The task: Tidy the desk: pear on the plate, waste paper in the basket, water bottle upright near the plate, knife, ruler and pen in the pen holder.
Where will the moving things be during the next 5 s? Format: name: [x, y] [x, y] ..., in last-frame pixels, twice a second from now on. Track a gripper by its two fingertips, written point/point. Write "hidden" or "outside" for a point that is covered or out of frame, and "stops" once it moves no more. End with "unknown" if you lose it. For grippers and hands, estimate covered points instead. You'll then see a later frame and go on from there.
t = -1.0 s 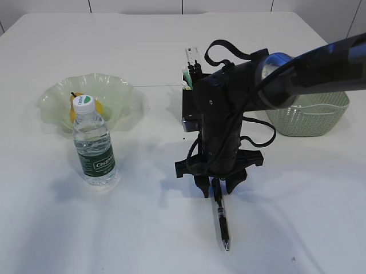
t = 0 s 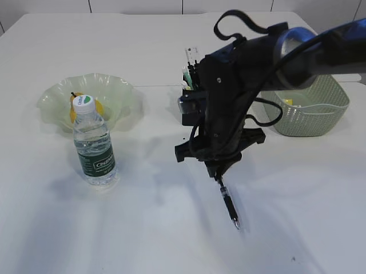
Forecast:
black pen: [226, 197] [225, 130] [212, 67] [208, 42] [194, 46] [198, 65] [198, 84] [198, 91] stops
robot's right gripper: [211, 173]/[217, 172] [213, 108]/[219, 106] [204, 44]/[210, 42] [200, 20]/[205, 18] [189, 28]/[194, 26] [196, 47]/[201, 45] [192, 54]/[204, 50] [205, 47]/[221, 45] [239, 43]/[257, 39] [250, 98]/[268, 93] [293, 114]/[312, 110]

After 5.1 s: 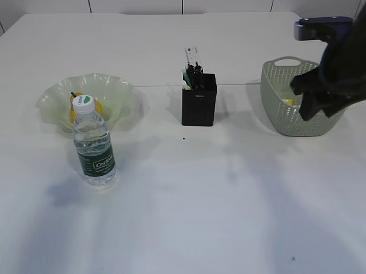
robot's right gripper: [304, 116]/[324, 112] [334, 120]/[357, 118] [365, 138]/outside outside outside stops

